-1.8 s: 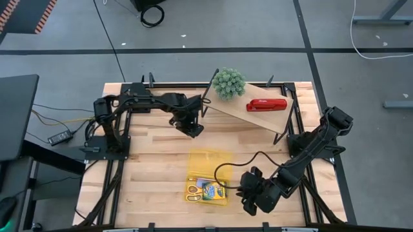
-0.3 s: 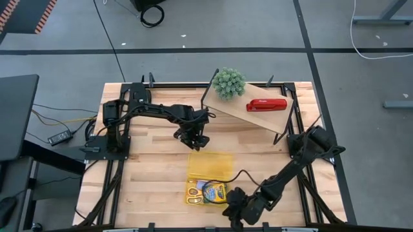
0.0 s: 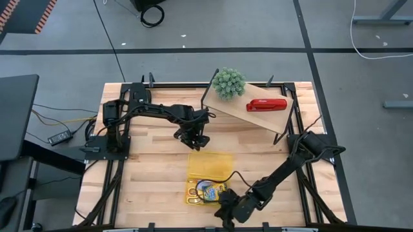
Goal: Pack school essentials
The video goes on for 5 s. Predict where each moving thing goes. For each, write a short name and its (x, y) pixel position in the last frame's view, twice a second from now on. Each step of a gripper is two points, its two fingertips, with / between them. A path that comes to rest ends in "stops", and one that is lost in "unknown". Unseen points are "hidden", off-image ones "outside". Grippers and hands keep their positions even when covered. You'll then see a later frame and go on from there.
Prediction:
translucent yellow pencil case: (209, 179) (208, 179) (208, 180) (206, 179) (203, 178) (200, 176) stops
yellow-handled scissors: (200, 196) (200, 197) (202, 197) (201, 193) (200, 190) (198, 186) stops
crayon box: (214, 193) (214, 193) (216, 192) (214, 186) (212, 180) (208, 175) stops
robot's left gripper: (194, 149)/(199, 151) (194, 152)/(199, 154) (194, 156)/(199, 158) (193, 159)/(198, 161) (193, 162)/(198, 164) (192, 163)/(197, 165) (193, 162)/(198, 164) (193, 161)/(198, 164) (193, 161)/(198, 164) (196, 157)/(200, 159) (197, 152)/(201, 155)
robot's right gripper: (216, 216)/(216, 216) (213, 207)/(213, 207) (219, 209)/(219, 208) (216, 199)/(216, 199) (215, 194)/(215, 194) (211, 185)/(211, 185) (214, 185)/(214, 184) (217, 165)/(217, 165) (207, 170)/(207, 170) (210, 173)/(210, 173) (215, 172)/(215, 172)

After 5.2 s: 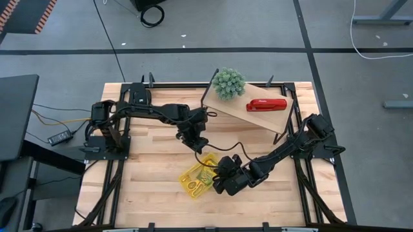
robot's left gripper: (197, 152)/(201, 154) (196, 156)/(200, 159) (201, 162)/(205, 165) (203, 167)/(207, 170) (202, 162)/(206, 165) (199, 161)/(203, 165) (187, 161)/(190, 166) (191, 172)/(195, 177) (190, 175)/(195, 179) (191, 179)/(196, 183) (190, 181)/(195, 186)
robot's right gripper: (214, 170)/(214, 170) (216, 168)/(216, 168) (215, 165)/(215, 165) (209, 170)/(209, 170) (208, 182)/(208, 182) (211, 172)/(211, 172) (223, 161)/(223, 161) (218, 161)/(218, 161) (216, 163)/(216, 163) stops

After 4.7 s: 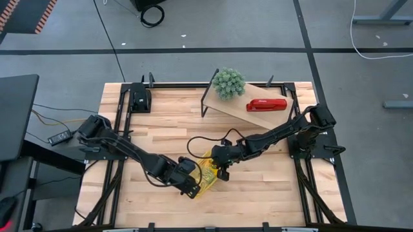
translucent yellow pencil case: (202, 175) (203, 175) (205, 176) (205, 172) (205, 166) (205, 161) stops
yellow-handled scissors: (199, 183) (199, 182) (199, 182) (199, 177) (199, 171) (199, 166) (199, 163) stops
crayon box: (208, 172) (210, 173) (212, 174) (212, 171) (212, 167) (212, 163) stops
robot's left gripper: (189, 181)/(195, 185) (189, 181)/(194, 186) (189, 175)/(194, 180) (193, 161)/(197, 167) (191, 154)/(195, 159) (192, 150)/(196, 155) (192, 146)/(196, 151) stops
robot's right gripper: (213, 163)/(213, 163) (217, 165)/(217, 164) (220, 172)/(220, 172) (220, 172)/(220, 172) (217, 160)/(217, 160) (218, 158)/(218, 158) stops

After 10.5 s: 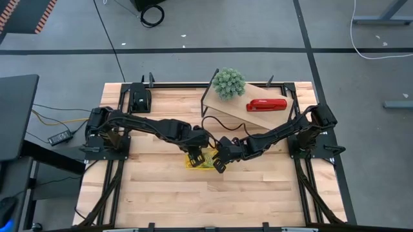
robot's left gripper: (195, 147)/(198, 154) (196, 145)/(199, 152) (196, 145)/(199, 151) (196, 145)/(199, 151) (195, 145)/(198, 151) (195, 145)/(198, 151) (195, 145)/(198, 151) (195, 145)/(198, 151) (195, 145)/(198, 151) (192, 141)/(194, 148) (186, 138)/(186, 138)
robot's right gripper: (219, 156)/(219, 156) (218, 156)/(218, 156) (217, 157)/(217, 156) (216, 162)/(218, 159) (214, 167)/(216, 165) (221, 177)/(223, 174) (219, 174)/(220, 171) (219, 172)/(220, 169) (218, 172)/(220, 169) (214, 171)/(216, 168) (226, 151)/(226, 151)

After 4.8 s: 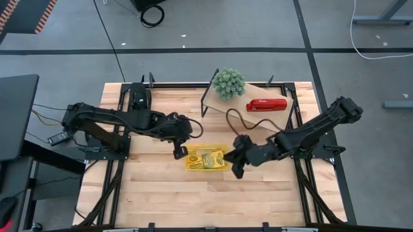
robot's left gripper: (189, 138)/(189, 139) (180, 137)/(180, 137) (168, 135)/(168, 135) (161, 135)/(161, 136) (152, 128)/(152, 128) (144, 121)/(144, 121) (136, 118)/(136, 118) (137, 123)/(137, 123) (139, 127)/(139, 127) (144, 119)/(144, 120) (144, 119)/(144, 120)
robot's right gripper: (222, 159)/(223, 156) (229, 139)/(229, 139) (233, 123)/(233, 123) (236, 121)/(236, 121) (237, 119)/(237, 119) (237, 119)/(237, 119) (237, 121)/(238, 121) (241, 121)/(241, 121) (250, 110)/(250, 110) (256, 111)/(256, 111) (267, 114)/(267, 114)

